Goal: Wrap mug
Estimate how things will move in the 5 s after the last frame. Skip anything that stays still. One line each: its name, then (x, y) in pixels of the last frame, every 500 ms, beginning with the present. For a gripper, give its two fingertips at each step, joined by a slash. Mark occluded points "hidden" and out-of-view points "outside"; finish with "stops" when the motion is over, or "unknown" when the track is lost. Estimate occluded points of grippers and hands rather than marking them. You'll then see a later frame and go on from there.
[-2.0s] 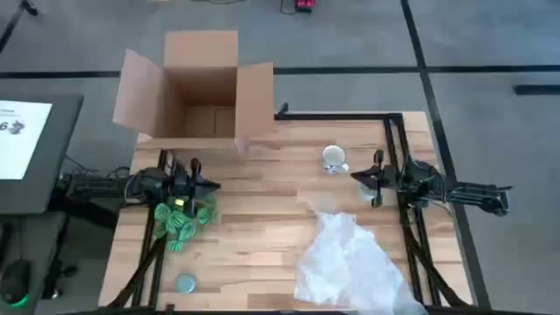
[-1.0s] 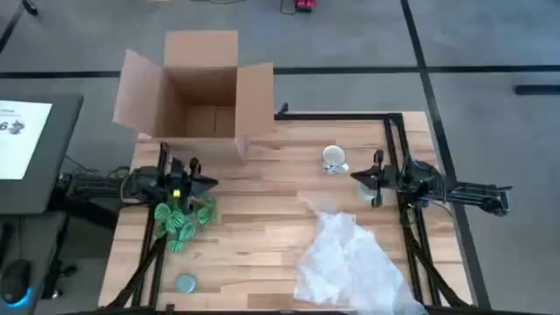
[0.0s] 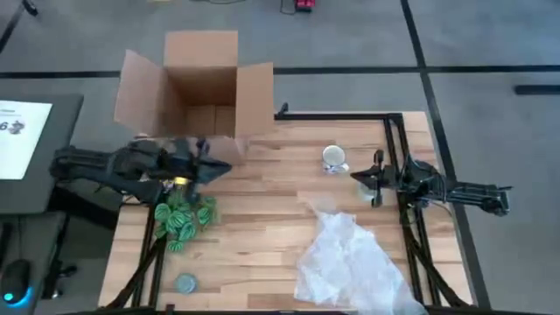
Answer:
cardboard box: (197, 100) (197, 100) (200, 96) (202, 92) stops
left gripper: (232, 166)/(232, 168) (316, 174)/(316, 176) (339, 171)/(340, 182) (324, 164)/(324, 182) (346, 170)/(347, 186) (336, 157)/(338, 173) (334, 159)/(336, 174) (333, 162)/(335, 176) (332, 168)/(332, 176) (330, 169)/(330, 175) (320, 176)/(319, 182)

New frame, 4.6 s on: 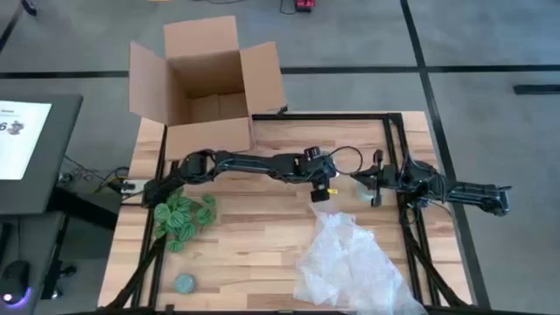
white patterned mug: (327, 164) hidden hidden hidden hidden hidden hidden hidden hidden (199, 247) (199, 247)
left gripper: (330, 169)/(330, 175) (317, 178)/(317, 184) (291, 217)/(289, 221) (265, 252)/(262, 257) (247, 254)/(244, 258) (201, 270)/(196, 272) (205, 252)/(200, 255) (207, 250)/(198, 257) (201, 255)/(189, 262) (244, 226)/(235, 234) (264, 207)/(258, 213)
right gripper: (350, 174)/(350, 176) (350, 174)/(350, 176) (350, 174)/(350, 176) (350, 174)/(350, 176) (350, 174)/(350, 176) (350, 174)/(350, 176) (350, 174)/(350, 176) (350, 174)/(350, 176) (350, 174)/(350, 176) (352, 173)/(352, 175) (381, 164)/(381, 166)

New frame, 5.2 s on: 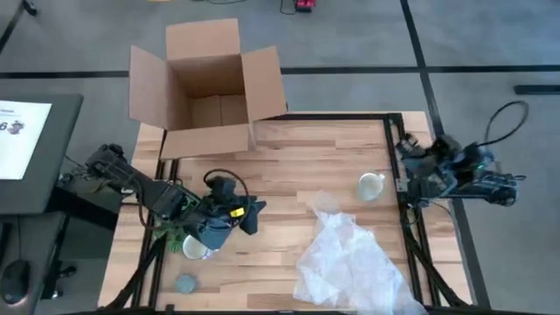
pale green mug: (370, 186) (370, 186) (370, 186) (369, 176) (368, 159) (368, 142) (367, 134) stops
right gripper: (401, 158)/(401, 161) (381, 161)/(381, 164) (369, 168)/(369, 176) (366, 161)/(368, 171) (366, 146)/(368, 154) (366, 131)/(368, 136) (365, 124)/(369, 129) (363, 121)/(369, 129) (361, 118)/(369, 129) (359, 145)/(361, 160) (334, 192)/(335, 204)

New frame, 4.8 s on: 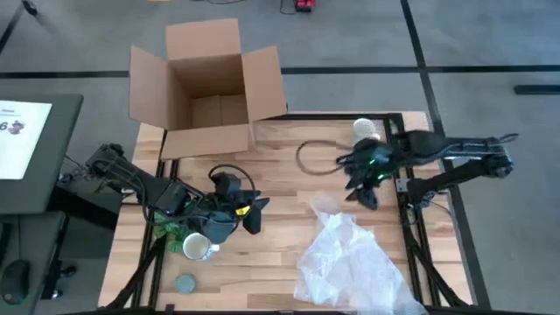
large bubble wrap sheet: (357, 261) (357, 261) (354, 258) (346, 226) (338, 203) (334, 206) (334, 206) (334, 206) (339, 207) (332, 204) (326, 201)
small bubble wrap sheet: (337, 270) (337, 270) (336, 268) (331, 246) (327, 223) (326, 224) (326, 224) (326, 224) (319, 220) (291, 235) (262, 249)
left gripper: (270, 199)/(269, 200) (270, 199)/(269, 200) (270, 199)/(269, 200) (270, 199)/(269, 201) (270, 199)/(269, 201) (270, 199)/(269, 201) (270, 200)/(269, 202) (270, 202)/(269, 204) (274, 214)/(273, 216) (270, 201)/(270, 208) (265, 188)/(267, 200)
right gripper: (345, 187)/(346, 199) (318, 200)/(319, 212) (305, 187)/(306, 192) (321, 165)/(321, 167) (342, 138)/(342, 142) (347, 171)/(347, 184) (313, 170)/(314, 186) (310, 184)/(310, 188) (316, 186)/(317, 188) (285, 208)/(286, 211) (253, 230)/(255, 233)

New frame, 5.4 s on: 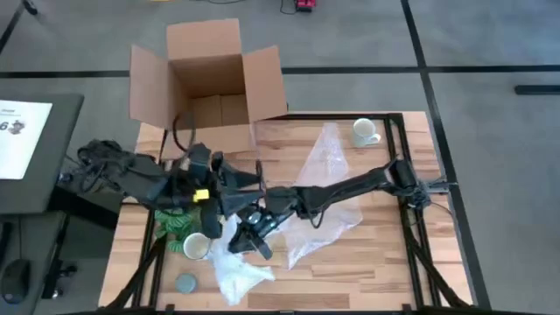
large bubble wrap sheet: (321, 199) (321, 199) (324, 201) (329, 204) (333, 207) (339, 212) stops
small bubble wrap sheet: (239, 261) (251, 253) (256, 249) (255, 247) (254, 246) (247, 249) stops
left gripper: (262, 178)/(264, 193) (267, 181)/(269, 195) (272, 197)/(274, 209) (279, 222)/(279, 229) (285, 248)/(283, 250) (256, 249)/(254, 252) (270, 237)/(265, 247) (280, 239)/(276, 248) (283, 242)/(279, 250) stops
right gripper: (228, 248)/(230, 251) (266, 223)/(269, 232) (297, 213)/(300, 223) (323, 213)/(325, 219) (349, 213)/(350, 215) (354, 221)/(355, 231) (350, 187)/(350, 200) (340, 165)/(338, 176) (329, 154)/(328, 158) (335, 148)/(332, 154) (330, 150)/(328, 155)

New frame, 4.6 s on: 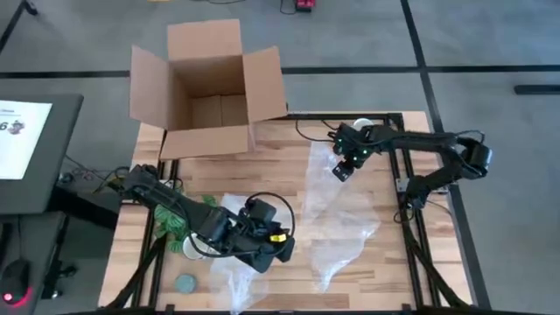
large bubble wrap sheet: (338, 212) (338, 212) (336, 211) (334, 211) (331, 210) (328, 210) (324, 209) (319, 208) (318, 205) (315, 196) (310, 188)
left gripper: (283, 242)/(279, 250) (286, 243)/(282, 252) (288, 241)/(284, 251) (290, 240)/(285, 249) (290, 240)/(285, 250) (289, 241)/(285, 251) (289, 241)/(283, 252) (288, 242)/(281, 254) (286, 248)/(281, 257) (276, 255)/(274, 259) (269, 257)/(267, 260)
right gripper: (337, 147)/(333, 154) (328, 151)/(326, 155) (312, 154)/(311, 159) (298, 159)/(299, 164) (295, 164)/(296, 168) (298, 173)/(298, 177) (322, 196)/(325, 203) (346, 219)/(352, 230) (345, 221)/(347, 225) (332, 194)/(333, 197) (322, 173)/(321, 176)

